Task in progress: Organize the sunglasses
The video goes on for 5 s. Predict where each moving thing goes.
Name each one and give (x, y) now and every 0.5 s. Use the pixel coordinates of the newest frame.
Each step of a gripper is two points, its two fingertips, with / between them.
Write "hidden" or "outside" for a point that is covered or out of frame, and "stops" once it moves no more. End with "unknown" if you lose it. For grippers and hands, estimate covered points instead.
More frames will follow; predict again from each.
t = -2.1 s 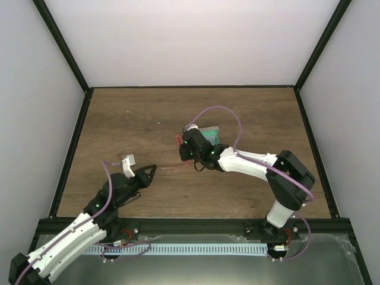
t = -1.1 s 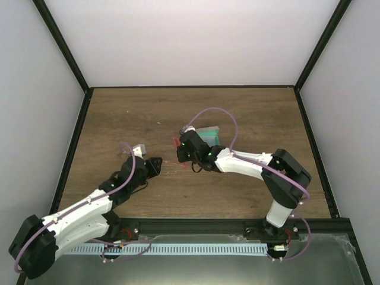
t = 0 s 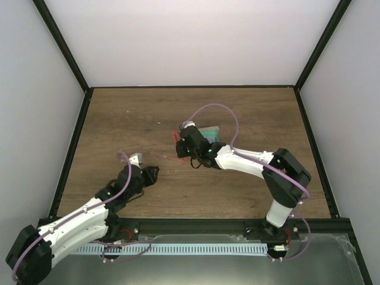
red sunglasses: (178, 148) (178, 151) (177, 159) (177, 162) (175, 160) (174, 161) (173, 161) (172, 165) (174, 168) (172, 169) (170, 170)
robot's left gripper: (155, 168)/(158, 167) (158, 162)/(163, 160) (166, 151)/(171, 149) (164, 149)/(169, 147) (159, 159)/(163, 158) (163, 156)/(167, 155) (164, 156)/(168, 154) (140, 161)/(144, 159) (140, 164)/(145, 162) (142, 164)/(146, 162) (144, 164)/(149, 162)
robot's right gripper: (179, 143)/(179, 143) (178, 147)/(179, 147) (175, 157)/(175, 157) (175, 160)/(176, 159) (176, 154)/(176, 153) (173, 155)/(174, 155) (174, 156)/(175, 156) (171, 163)/(173, 163) (172, 164)/(180, 162) (180, 168)/(189, 166) (178, 176)/(190, 172)

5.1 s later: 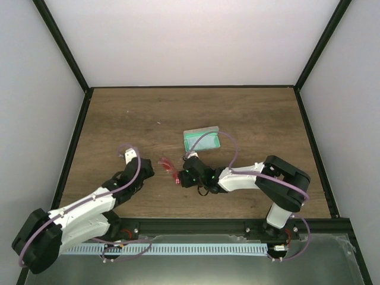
red sunglasses: (170, 170) (175, 173) (177, 174) (177, 174) (177, 174) (178, 174) (179, 174) (179, 174) (179, 173) (179, 172) (178, 169)
robot's left gripper: (145, 162)/(150, 160) (165, 149)/(165, 149) (164, 153)/(164, 153) (164, 166)/(164, 166) (160, 172)/(160, 172) (159, 172)/(159, 172) (162, 167)/(162, 167) (166, 171)/(166, 171) stops
robot's right gripper: (179, 176)/(190, 172) (190, 174)/(196, 173) (193, 175)/(196, 174) (197, 171)/(198, 171) (196, 170)/(199, 170) (193, 164)/(201, 163) (192, 167)/(199, 166) (193, 168)/(200, 168) (191, 171)/(198, 171) (190, 172)/(196, 172) (192, 172)/(194, 171)

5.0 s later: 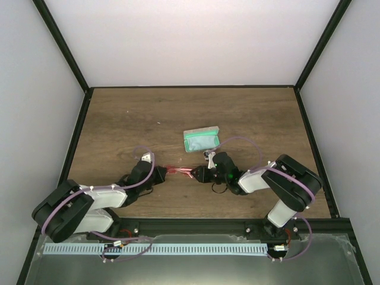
red sunglasses: (179, 171) (181, 164) (184, 156) (189, 139) (192, 143) (191, 142) (192, 137) (199, 126) (204, 124) (205, 127) (205, 128)
robot's left gripper: (166, 169)/(167, 169) (166, 171)/(166, 171) (164, 169)/(165, 168) (165, 167)/(166, 166) (168, 167)/(169, 167) (170, 167)/(171, 167) (172, 162)/(175, 162) (178, 152)/(185, 151) (182, 145)/(188, 144) (183, 143)/(185, 143) (184, 142)/(184, 142)
robot's right gripper: (191, 172)/(195, 171) (192, 171)/(194, 171) (192, 167)/(194, 167) (198, 148)/(199, 148) (203, 149)/(205, 148) (204, 152)/(205, 152) (205, 146)/(207, 145) (214, 135)/(216, 135) (216, 137)/(218, 137) stops

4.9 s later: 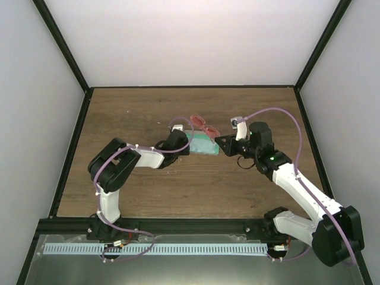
red sunglasses: (205, 127) (204, 132) (204, 136) (202, 141) (197, 146) (192, 148) (189, 150) stops
grey glasses case with green lining: (201, 142) (194, 148) (190, 148) stops
robot's left gripper: (184, 142)/(184, 142) (176, 145)/(176, 145) (168, 141)/(177, 143) (161, 137)/(174, 139) (146, 146)/(158, 144) stops
robot's right gripper: (216, 139)/(218, 138) (216, 143)/(218, 142) (217, 148)/(219, 148) (215, 151)/(217, 151) (211, 156)/(212, 155) (205, 161)/(207, 161) (201, 154)/(202, 154) (199, 156)/(201, 156) (200, 156)/(201, 156) (199, 159)/(202, 159) (197, 158)/(202, 157)

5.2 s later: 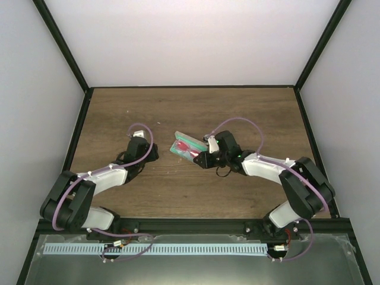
robot's left gripper: (145, 147)/(157, 145) (146, 149)/(158, 147) (146, 150)/(158, 148) (147, 150)/(159, 149) (157, 149)/(166, 149) (168, 143)/(173, 143) (173, 145)/(175, 144) (169, 142)/(174, 141) (168, 152)/(169, 152) (180, 166)/(180, 166) (187, 161)/(187, 161)
robot's right gripper: (194, 160)/(197, 159) (193, 152)/(195, 151) (189, 148)/(191, 147) (185, 146)/(189, 145) (188, 150)/(190, 149) (199, 149)/(199, 149) (200, 149)/(200, 149) (201, 150)/(201, 150) (197, 142)/(197, 142) (191, 133)/(191, 133) (189, 136)/(189, 136)

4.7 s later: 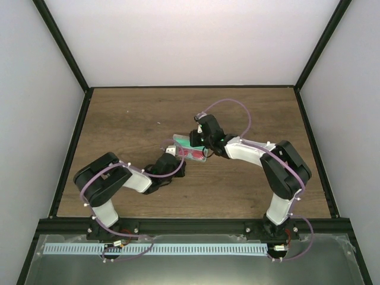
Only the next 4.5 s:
robot's left gripper: (185, 163)/(185, 163) (187, 161)/(187, 161) (186, 165)/(186, 165) (179, 167)/(179, 167) (166, 162)/(178, 162) (142, 150)/(162, 148) (136, 141)/(157, 140) (132, 142)/(154, 143) (116, 132)/(140, 131) (99, 138)/(121, 133)
robot's right gripper: (190, 135)/(190, 135) (189, 137)/(189, 137) (188, 138)/(188, 138) (188, 152)/(189, 152) (190, 152)/(197, 151) (195, 146)/(212, 142) (195, 134)/(216, 129) (212, 131)/(234, 130) (246, 128)/(268, 134) (262, 134)/(283, 142)

